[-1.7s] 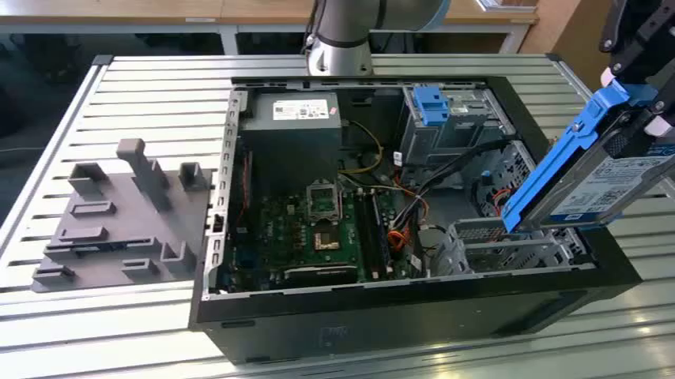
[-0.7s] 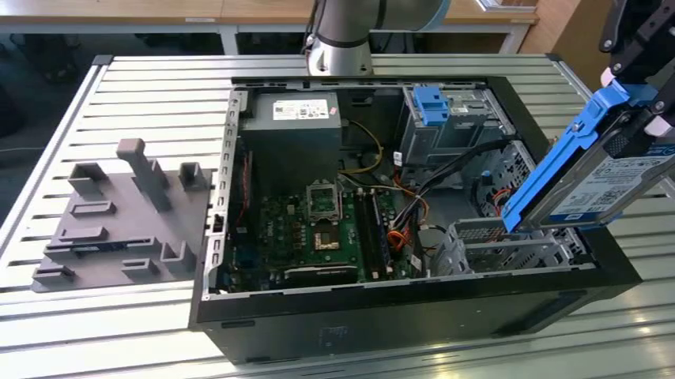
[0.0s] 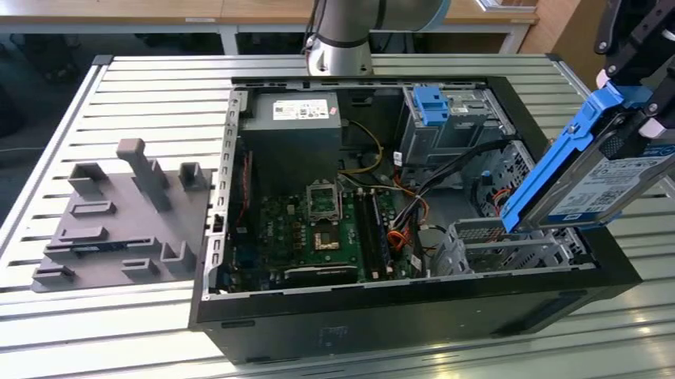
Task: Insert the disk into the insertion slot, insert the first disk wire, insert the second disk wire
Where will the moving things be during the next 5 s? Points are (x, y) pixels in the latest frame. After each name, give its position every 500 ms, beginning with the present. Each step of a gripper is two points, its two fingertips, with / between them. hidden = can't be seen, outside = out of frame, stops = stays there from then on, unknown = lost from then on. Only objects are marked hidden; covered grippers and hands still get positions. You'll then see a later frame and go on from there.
hard disk in blue caddy: (604, 165) (598, 168) (592, 170) (586, 172) (581, 173) (576, 175) (574, 175) (571, 176) (567, 177) stops
gripper: (591, 125)/(613, 150) (583, 129)/(604, 155) (573, 133)/(593, 159) (567, 137)/(586, 162) (561, 140)/(580, 165) (559, 141)/(577, 166) (557, 143)/(575, 167) (553, 144)/(571, 169) (550, 145)/(567, 170) (547, 147)/(563, 172) (543, 148)/(559, 173)

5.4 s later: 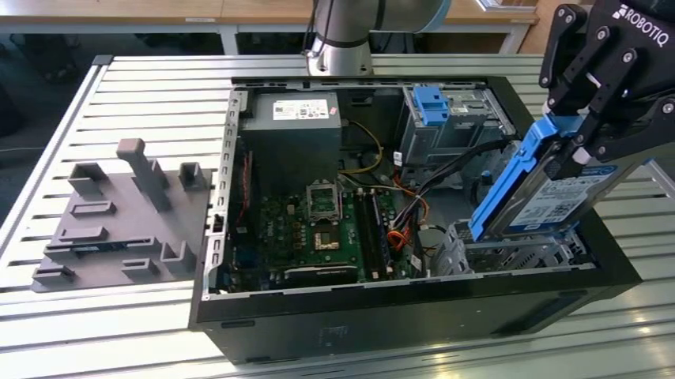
hard disk in blue caddy: (561, 179) (558, 179) (556, 180) (553, 180) (551, 181) (549, 182) (547, 183) (545, 184) (543, 185) (541, 187) (538, 189)
gripper: (540, 148)/(556, 172) (538, 149)/(554, 173) (536, 150)/(551, 174) (533, 151)/(548, 174) (530, 151)/(545, 175) (528, 152)/(543, 175) (526, 152)/(541, 175) (525, 154)/(539, 177) (523, 156)/(537, 179) (521, 159)/(535, 182) (519, 162)/(532, 185)

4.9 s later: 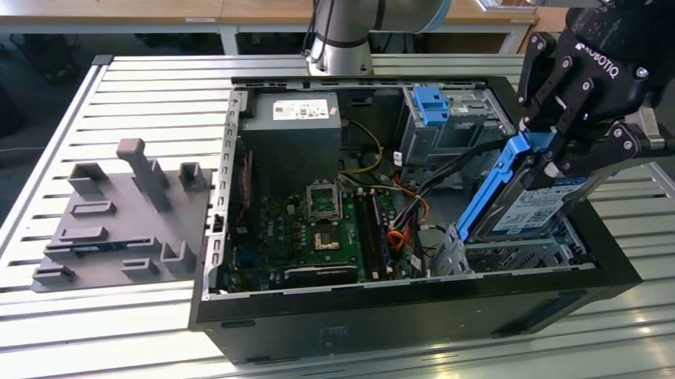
hard disk in blue caddy: (539, 188) (537, 191) (535, 193) (533, 196) (530, 198) (530, 199) (529, 200) stops
gripper: (519, 161)/(533, 184) (517, 164)/(530, 187) (515, 167)/(528, 190) (514, 170)/(526, 192) (512, 171)/(525, 194) (511, 173)/(523, 195) (510, 174)/(522, 197) stops

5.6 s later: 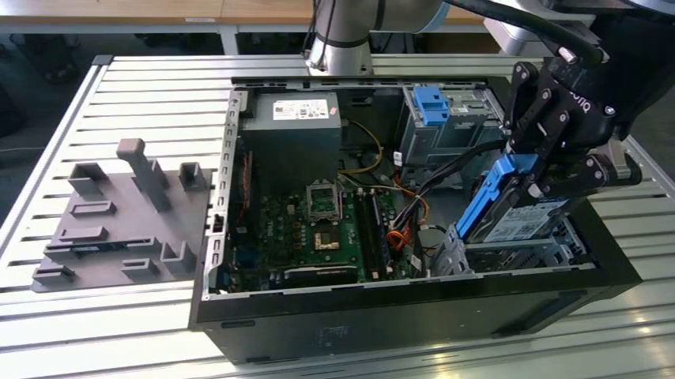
hard disk in blue caddy: (525, 205) (524, 206) (524, 208) (523, 209) (522, 210) (521, 212) (517, 218) (510, 230) (494, 253) (488, 262) (488, 262)
gripper: (507, 179)/(519, 201) (506, 181)/(518, 203) (506, 182)/(517, 204) (505, 182)/(517, 205) (504, 184)/(516, 206) (503, 186)/(514, 208) (501, 188)/(513, 210) (500, 189)/(511, 212) (497, 190)/(511, 217) (496, 196)/(507, 218) (500, 207)/(501, 209)

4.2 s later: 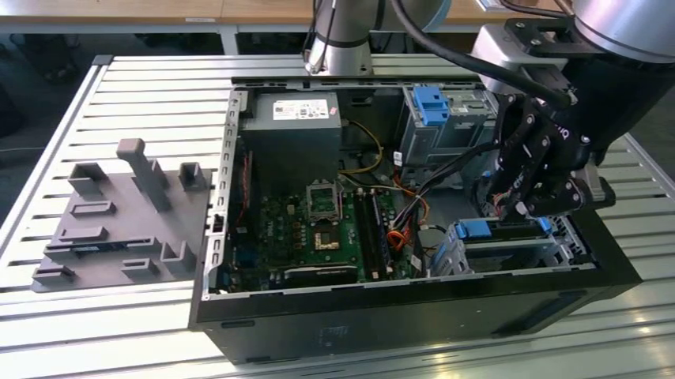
gripper: (496, 191)/(510, 219) (498, 202)/(504, 213) (500, 209)/(501, 209) (500, 209)/(500, 210) (499, 210)/(499, 211) (498, 212)/(499, 212) (497, 213)/(498, 214) (497, 214)/(497, 215) (498, 215)/(499, 215) (502, 214)/(502, 215) (507, 213)/(507, 213)

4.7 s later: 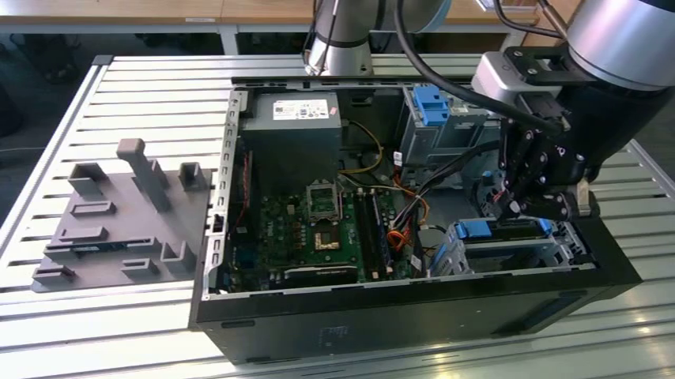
gripper: (504, 214)/(504, 214) (509, 211)/(509, 212) (513, 209)/(514, 209) (515, 207)/(515, 208) (514, 207)/(515, 207) (513, 204)/(514, 205) (514, 202)/(514, 202) (518, 199)/(519, 199) (522, 195)/(522, 195) (521, 191)/(523, 197) (521, 188)/(524, 198)

